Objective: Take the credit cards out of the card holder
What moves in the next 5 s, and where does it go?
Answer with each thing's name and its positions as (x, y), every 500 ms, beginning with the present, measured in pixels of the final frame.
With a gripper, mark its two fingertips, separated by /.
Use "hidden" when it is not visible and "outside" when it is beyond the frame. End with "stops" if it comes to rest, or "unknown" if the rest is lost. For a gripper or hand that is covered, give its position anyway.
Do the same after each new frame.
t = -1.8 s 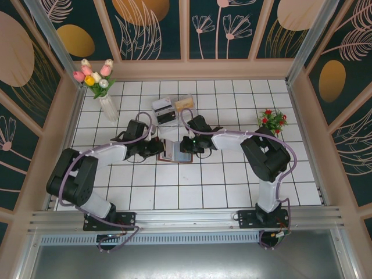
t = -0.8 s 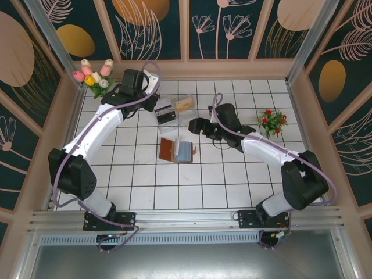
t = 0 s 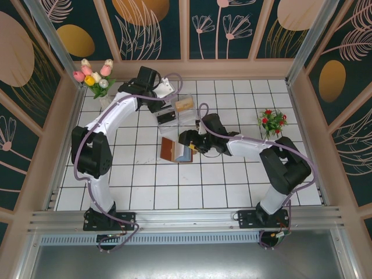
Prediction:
robot's left gripper: (161, 101)/(161, 101) (160, 100)/(161, 100) (161, 104)/(161, 104) (161, 104)/(161, 104) (159, 101)/(161, 104) (157, 91)/(162, 98) (138, 96)/(155, 98) (134, 125)/(152, 119) (146, 138)/(160, 131) (150, 146)/(159, 143) (159, 152)/(165, 150)
robot's right gripper: (178, 139)/(188, 143) (172, 141)/(182, 145) (171, 143)/(180, 146) (167, 144)/(176, 146) (166, 144)/(176, 147) (167, 144)/(175, 146) (161, 143)/(169, 145) (160, 144)/(168, 146) (160, 138)/(167, 140) stops

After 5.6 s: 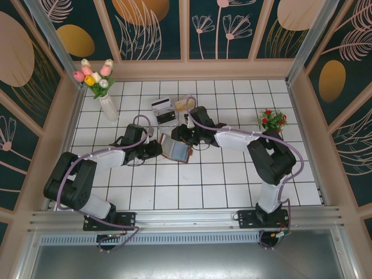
gold credit card: hidden hidden hidden hidden hidden hidden hidden (176, 152) (173, 151) (169, 151) (168, 151)
robot's left gripper: (163, 151)/(163, 150) (166, 154)/(166, 153) (165, 154)/(165, 154) (164, 154)/(165, 154) (164, 155)/(165, 155) (165, 156)/(165, 156) (166, 157)/(166, 157) (166, 157)/(166, 157) (165, 157)/(166, 157) (153, 154)/(157, 152) (162, 148)/(163, 148)
robot's right gripper: (171, 135)/(177, 137) (173, 146)/(179, 147) (183, 146)/(189, 147) (184, 145)/(190, 147) (184, 146)/(189, 147) (181, 145)/(185, 146) (176, 143)/(180, 144) (172, 142)/(176, 143) (170, 145)/(174, 146) stops

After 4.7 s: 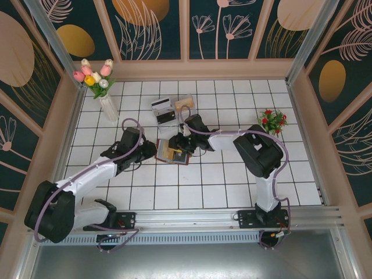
robot's left gripper: (153, 150)/(156, 149) (163, 148)/(163, 148) (161, 151)/(161, 151) (161, 152)/(161, 152) (161, 152)/(161, 151) stops
robot's right gripper: (168, 145)/(173, 146) (168, 145)/(173, 147) (171, 146)/(175, 147) (171, 148)/(175, 149) (170, 148)/(172, 149) (170, 149)/(173, 150) (171, 150)/(173, 150) (171, 150)/(172, 151) (172, 151)/(173, 151) (177, 152)/(177, 152) (177, 152)/(177, 152)

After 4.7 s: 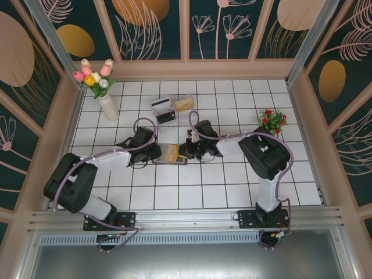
gold credit card: (171, 153) (171, 153) (171, 153) (171, 150) (177, 138) (183, 127) (183, 118) (184, 113) (183, 93) (184, 96) (185, 101)
robot's left gripper: (157, 153)/(160, 152) (164, 152)/(165, 152) (166, 154)/(166, 154) (165, 154)/(166, 154) (163, 150)/(170, 148) (166, 129)/(175, 124) (176, 125)/(178, 122) (178, 119)/(178, 119) (178, 99)/(178, 99) (182, 99)/(182, 99) (181, 103)/(181, 103)
robot's right gripper: (177, 152)/(177, 152) (176, 151)/(177, 152) (174, 150)/(176, 151) (174, 149)/(174, 149) (181, 142)/(181, 142) (187, 125)/(187, 125) (187, 116)/(187, 116) (188, 113)/(188, 115) (203, 111)/(211, 118) (208, 116)/(220, 125) (210, 118)/(222, 128)

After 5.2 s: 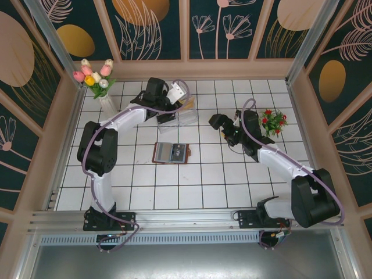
robot's left gripper: (183, 103)/(183, 104) (185, 103)/(185, 103) (183, 102)/(183, 103) (181, 105)/(181, 105) (181, 101)/(181, 102) (180, 103)/(180, 103) (179, 103)/(180, 105) (178, 97)/(180, 102) (147, 98)/(163, 101) (135, 129)/(151, 121) (148, 141)/(163, 134)
robot's right gripper: (210, 119)/(222, 129) (209, 119)/(220, 129) (209, 119)/(219, 129) (209, 119)/(219, 129) (208, 119)/(219, 129) (208, 119)/(219, 129) (208, 119)/(218, 130) (207, 120)/(218, 130) (184, 126)/(196, 131) (170, 144)/(178, 146) (172, 142)/(179, 144)

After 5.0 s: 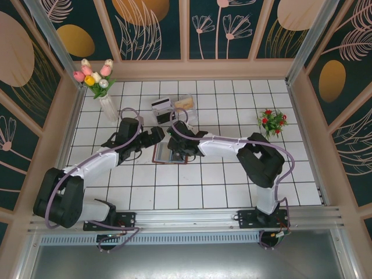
robot's left gripper: (148, 141)/(163, 134) (164, 144)/(170, 141) (172, 151)/(175, 150) (173, 152)/(175, 151) (173, 153)/(176, 152) (175, 154)/(176, 153) (175, 153)/(175, 153) (171, 150)/(171, 150) (171, 150)/(171, 150) (171, 151)/(171, 151) (172, 151)/(174, 151)
robot's right gripper: (171, 142)/(179, 144) (178, 145)/(181, 146) (185, 148)/(189, 149) (184, 149)/(187, 149) (185, 150)/(187, 151) (184, 150)/(187, 150) (184, 150)/(187, 150) (184, 148)/(186, 149) (177, 139)/(178, 139) (180, 149)/(181, 150) (178, 150)/(179, 150)

